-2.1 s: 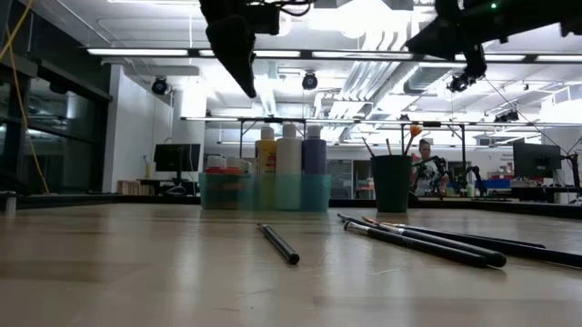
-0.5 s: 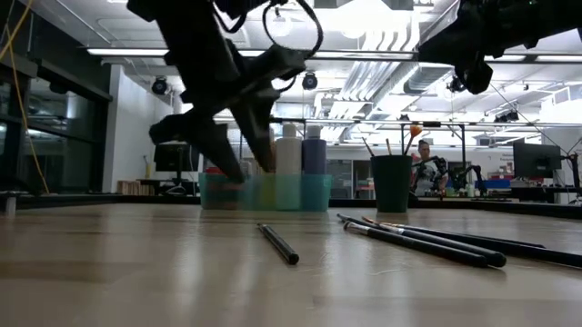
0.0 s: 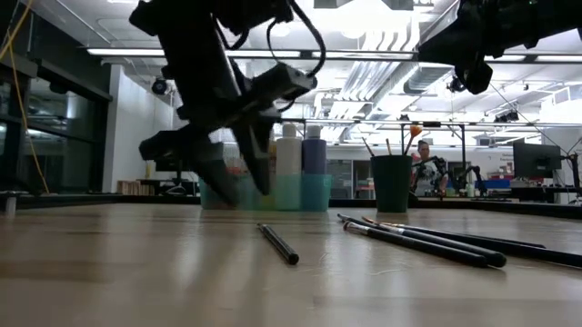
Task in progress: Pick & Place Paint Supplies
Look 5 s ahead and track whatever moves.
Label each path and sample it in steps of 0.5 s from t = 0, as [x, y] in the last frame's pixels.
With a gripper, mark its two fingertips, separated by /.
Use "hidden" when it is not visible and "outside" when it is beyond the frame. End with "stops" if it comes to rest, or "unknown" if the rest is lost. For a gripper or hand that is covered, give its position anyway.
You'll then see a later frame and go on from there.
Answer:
thin black paintbrush: [277, 243] [277, 243] [277, 243] [243, 241] [208, 239] [174, 237] [148, 230] [162, 221] [183, 201] [228, 147] [299, 69]
robot's left gripper: [235, 195]/[263, 183] [243, 223]/[274, 212] [223, 247]/[252, 245] [210, 267]/[236, 270] [211, 268]/[226, 271] [203, 271]/[209, 273] [204, 271]/[204, 272] [230, 240]/[230, 240] [264, 198]/[264, 198] [291, 142]/[291, 142] [344, 46]/[344, 46]
robot's right gripper: [417, 50]/[416, 55] [417, 51]/[417, 56] [417, 51]/[417, 56] [419, 53]/[418, 58] [419, 53]/[418, 58] [421, 48]/[420, 54] [422, 48]/[421, 54] [422, 48]/[421, 53] [422, 48]/[421, 53] [423, 46]/[422, 52] [426, 40]/[423, 46]

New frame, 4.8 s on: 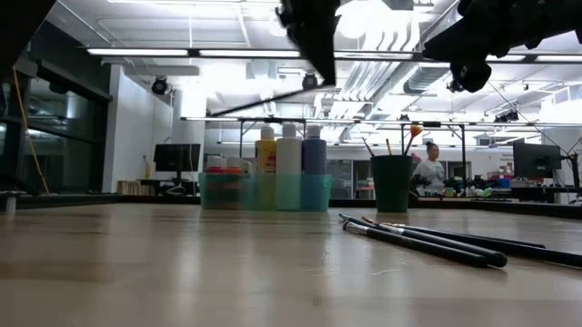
thin black paintbrush: [271, 100] [341, 23] [374, 2] [376, 1] [376, 0] [379, 34] [384, 91] [388, 148] [389, 164] [389, 169] [389, 174]
robot's left gripper: [324, 85]/[324, 85] outside outside outside outside outside outside [297, 24]/[292, 27] [288, 53]/[282, 54] [284, 36]/[279, 35] [270, 33]/[269, 31]
robot's right gripper: [423, 46]/[422, 51] outside/[411, 19] outside outside outside outside [393, 61]/[394, 61] [381, 110]/[381, 110] [378, 124]/[384, 126] [380, 97]/[392, 104] [392, 63]/[401, 75]

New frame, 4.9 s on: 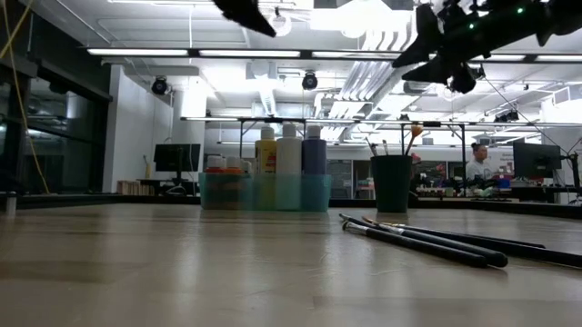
robot's left gripper: [276, 34]/[274, 32] [208, 49]/[209, 42] [153, 45]/[154, 38] [163, 74]/[167, 69] [164, 110]/[164, 106] [165, 101]/[166, 96] [165, 105]/[165, 104] [160, 81]/[153, 78] [158, 87]/[150, 85] stops
robot's right gripper: [392, 65]/[401, 76] [391, 55]/[396, 69] [390, 44]/[393, 60] [393, 13]/[393, 34] outside/[399, 18] [339, 39]/[354, 60] [331, 109]/[353, 122] [336, 157]/[354, 164] [333, 191]/[352, 196] [331, 206]/[350, 210] [335, 225]/[350, 228]

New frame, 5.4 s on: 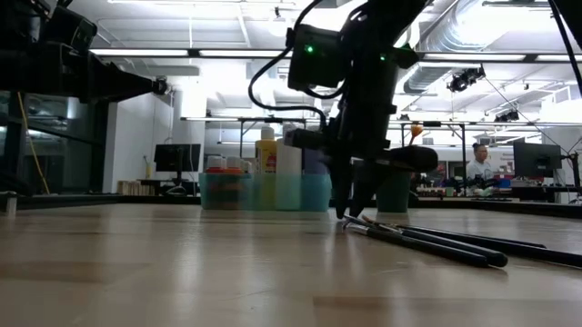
thin black paintbrush: [418, 233] [391, 200] [378, 175] [385, 162] [392, 149] [389, 158] [387, 166] [385, 174] stops
black paintbrush with silver ferrule: [486, 243] [543, 237] [577, 233] hidden hidden hidden hidden hidden hidden hidden hidden
thick black paintbrush with orange bristles: [436, 240] [479, 243] [505, 245] stops
slender black paintbrush: [462, 235] [493, 238] [511, 239] stops
robot's right gripper: [345, 228]/[355, 229] [347, 217]/[348, 217] [360, 106]/[360, 106] [388, 90]/[389, 90] [388, 109]/[390, 109] [373, 118]/[384, 119] [360, 89]/[370, 95] [407, 68]/[421, 75] outside outside outside

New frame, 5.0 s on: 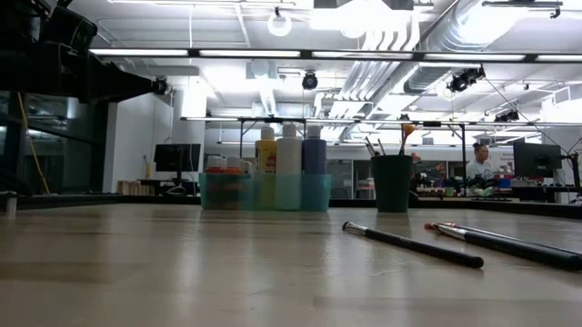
robot's right gripper: outside outside outside outside outside outside outside outside outside outside [447, 120]/[447, 120]

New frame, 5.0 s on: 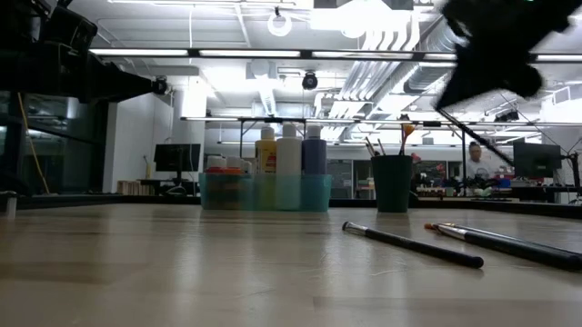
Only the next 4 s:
black paintbrush with silver ferrule: [475, 137] [427, 137] [389, 142] [391, 154] [392, 166] [393, 174] stops
robot's right gripper: [437, 112]/[437, 112] [380, 55]/[380, 55] [376, 98]/[376, 98] [371, 111]/[372, 111] [365, 111]/[377, 113] [350, 69]/[360, 88] [376, 76]/[392, 99] [368, 111]/[393, 121] [395, 186]/[417, 185]

